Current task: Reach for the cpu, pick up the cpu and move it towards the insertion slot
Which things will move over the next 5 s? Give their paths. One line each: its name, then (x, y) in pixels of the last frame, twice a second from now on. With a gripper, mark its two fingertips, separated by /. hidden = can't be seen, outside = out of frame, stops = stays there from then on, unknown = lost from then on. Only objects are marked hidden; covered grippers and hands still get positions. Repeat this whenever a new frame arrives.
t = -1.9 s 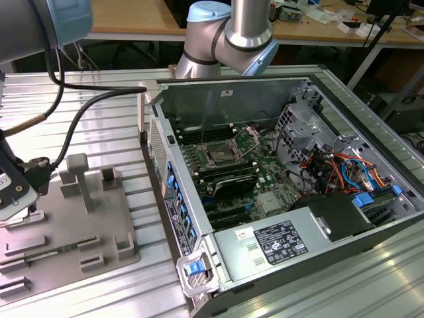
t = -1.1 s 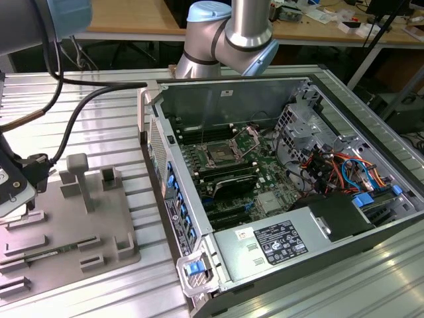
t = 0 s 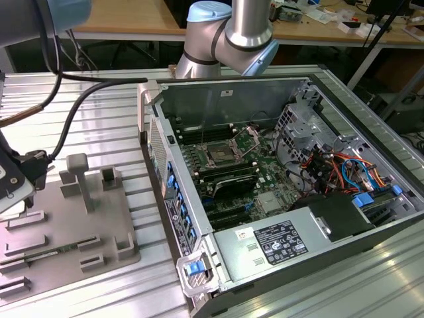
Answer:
silver square CPU: (7, 207) (6, 206) (6, 205) (5, 204) (4, 203) (4, 202) (3, 201) (2, 199) (1, 197) stops
gripper: (31, 205)/outside (30, 204)/outside (30, 203)/outside (29, 203)/outside (29, 202)/outside (28, 201)/outside (28, 201)/outside (27, 199)/outside (26, 197)/outside stops

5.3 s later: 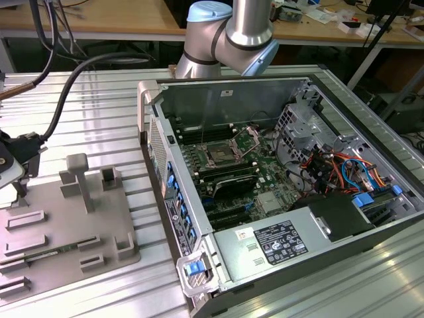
silver square CPU: (0, 195) (0, 194) (0, 192) (0, 190) (0, 187) (0, 184) (0, 180) (0, 176) hidden hidden hidden
gripper: (24, 194)/outside (23, 193)/outside (22, 192)/outside (21, 190)/outside (19, 188)/outside (17, 184)/outside (15, 181)/outside (12, 177)/outside (10, 174)/outside (8, 170)/outside (3, 164)/outside

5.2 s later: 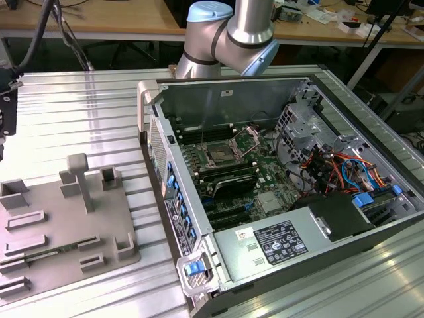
gripper: (0, 161)/outside outside outside outside outside outside (3, 150)/outside (4, 149)/outside (5, 149)/outside (9, 149)/outside (13, 148)/outside

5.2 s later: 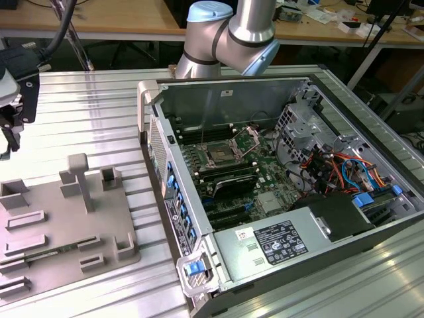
silver square CPU: (0, 144) (0, 144) (0, 144) (0, 144) (2, 144) (7, 143) (11, 142) (13, 142) (15, 142) (17, 142) (19, 142)
gripper: (14, 148)/outside (17, 148)/outside (20, 147)/outside (22, 147)/outside (27, 146)/outside (36, 145)/outside (37, 145)/outside (39, 145)/outside (40, 145)/outside (41, 144)/outside (44, 144)/outside

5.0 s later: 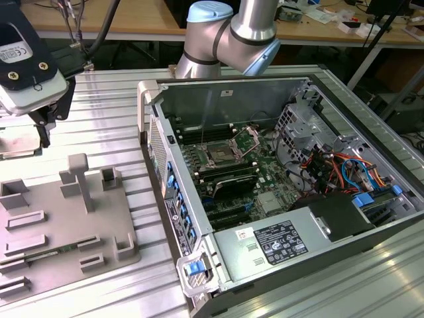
silver square CPU: (19, 142) (20, 142) (22, 142) (25, 142) (27, 141) (30, 141) (32, 141) (34, 140) (37, 140) (38, 140) (40, 139)
gripper: (44, 144)/outside (46, 144)/(2, 150) (48, 143)/(4, 149) (50, 143)/(6, 149) (53, 143)/(9, 148) (55, 143)/(12, 148) (57, 142)/(14, 148) (59, 142)/(16, 148) (61, 142)/(18, 147) (63, 141)/(21, 147) (65, 141)/(22, 147)

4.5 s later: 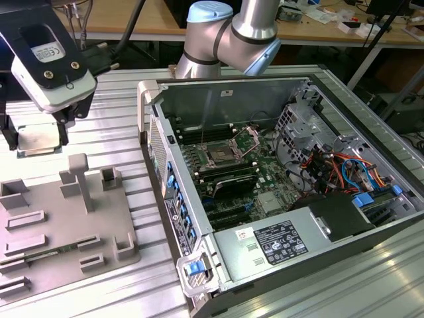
silver square CPU: (38, 140) (40, 139) (43, 139) (45, 139) (47, 139) (49, 139) (52, 138) (54, 138) (55, 138) (57, 138) (59, 137)
gripper: (63, 141)/(21, 147) (65, 141)/(22, 147) (66, 141)/(24, 146) (69, 141)/(27, 146) (70, 140)/(29, 146) (72, 140)/(31, 146) (75, 140)/(34, 145) (76, 140)/(36, 145) (78, 139)/(37, 145) (80, 139)/(39, 144) (82, 139)/(41, 144)

